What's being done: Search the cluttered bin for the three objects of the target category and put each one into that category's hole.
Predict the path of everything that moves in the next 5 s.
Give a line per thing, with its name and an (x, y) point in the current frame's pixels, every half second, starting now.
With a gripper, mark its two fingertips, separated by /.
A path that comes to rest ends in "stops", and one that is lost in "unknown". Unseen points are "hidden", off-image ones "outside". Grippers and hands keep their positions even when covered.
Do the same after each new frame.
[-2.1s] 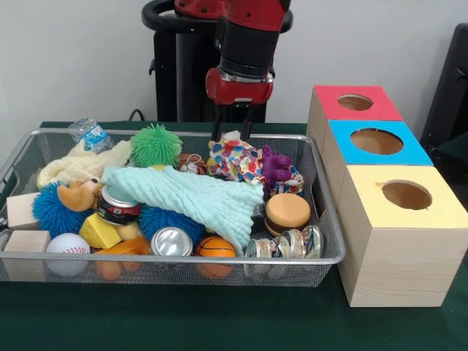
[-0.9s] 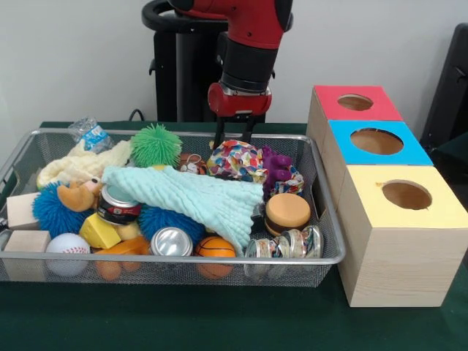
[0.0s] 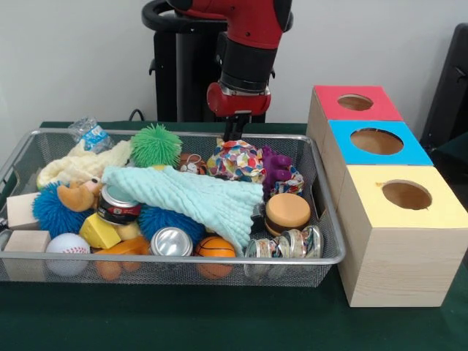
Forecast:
crumpled polka-dot paper: (236, 165) (237, 148) (255, 108) (303, 77) (352, 81) (378, 117) (388, 136) (393, 154) (403, 169) (412, 174) (413, 178)
gripper: (229, 148)/(229, 148) (228, 126)/(228, 126) (246, 72)/(246, 72) (298, 39)/(298, 39) (338, 48)/(338, 48) (367, 83)/(367, 83) (375, 104)/(375, 104) (368, 122)/(368, 122) (379, 148)/(379, 148) (399, 152)/(399, 152) (396, 162)/(396, 162)

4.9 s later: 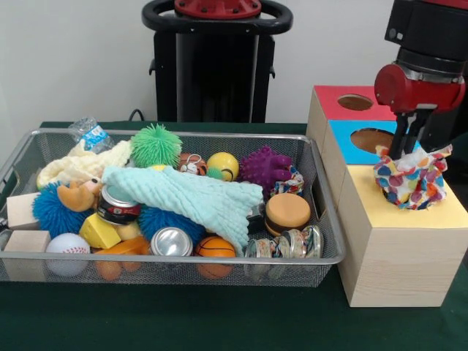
crumpled polka-dot paper: (412, 177) (416, 184) (420, 196) (427, 192) (427, 174) (419, 174) (419, 176) (428, 180) (429, 180) (429, 180) (418, 183)
gripper: (396, 160)/(396, 160) (394, 186)/(394, 186) (398, 207)/(398, 207) (407, 202)/(407, 202) (399, 174)/(399, 174) (388, 169)/(388, 169) (389, 179)/(389, 179) (410, 194)/(410, 194) (409, 197)/(409, 197) (407, 197)/(407, 197) (385, 199)/(385, 199)

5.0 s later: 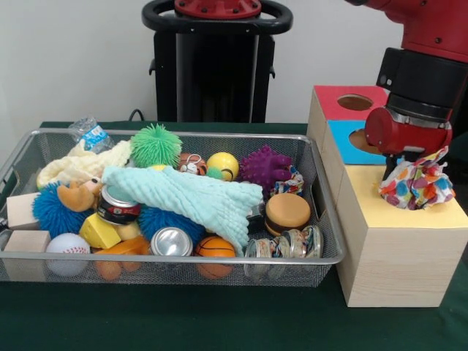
crumpled polka-dot paper: (418, 183) (415, 186) (412, 189) (411, 191) (411, 191) (411, 191) (412, 191) (413, 189) (415, 185) stops
gripper: (385, 199)/(385, 199) (384, 207)/(384, 207) (381, 218)/(381, 218) (379, 225)/(379, 225) (380, 225)/(380, 225) (383, 224)/(379, 224) (383, 224)/(379, 224) (384, 221)/(380, 221) (389, 200)/(385, 200) (377, 178)/(370, 178) (374, 172)/(347, 171)

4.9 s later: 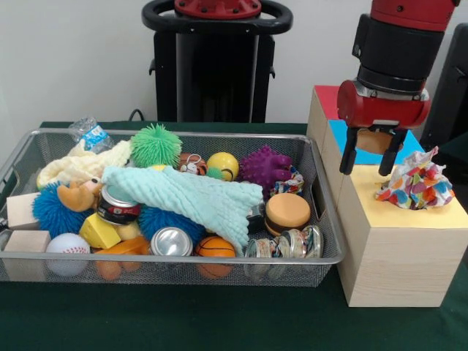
gripper: (375, 173)/(350, 173) (377, 150)/(351, 150) (402, 105)/(376, 106) (408, 114)/(382, 115) (416, 129)/(390, 130) (449, 132)/(422, 133) (456, 135)/(428, 135) (445, 137)/(416, 136) (422, 135)/(422, 135) (421, 135)/(421, 135) (427, 136)/(427, 136)

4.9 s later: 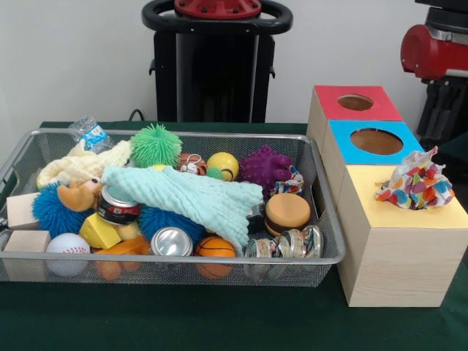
crumpled polka-dot paper: (416, 183) (416, 183) (416, 183) (416, 183) (416, 185) (414, 192) (413, 200) (411, 211) hidden hidden hidden
gripper: (425, 135)/(425, 135) (424, 143)/(424, 143) (417, 151)/(417, 151) (409, 155)/(409, 155) (412, 157)/(412, 157) (411, 173)/(411, 173) (401, 192)/(401, 192) (399, 204)/(399, 204) (388, 225)/(388, 225) (387, 213)/(387, 213) (406, 135)/(406, 135)

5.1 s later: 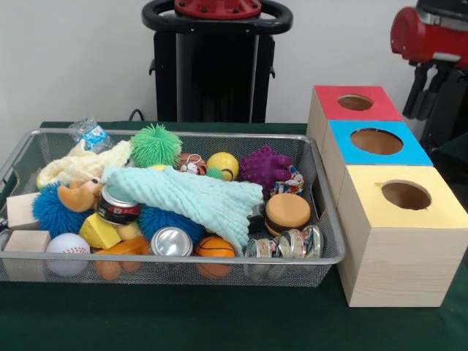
gripper: (412, 117)/(412, 117) (417, 98)/(417, 98) (392, 120)/(392, 120) (351, 118)/(351, 118) (335, 108)/(332, 108) (360, 105)/(325, 101) (357, 107)/(323, 103) (327, 120)/(295, 118) (310, 136)/(280, 134) (307, 151)/(280, 149) (311, 161)/(285, 161)

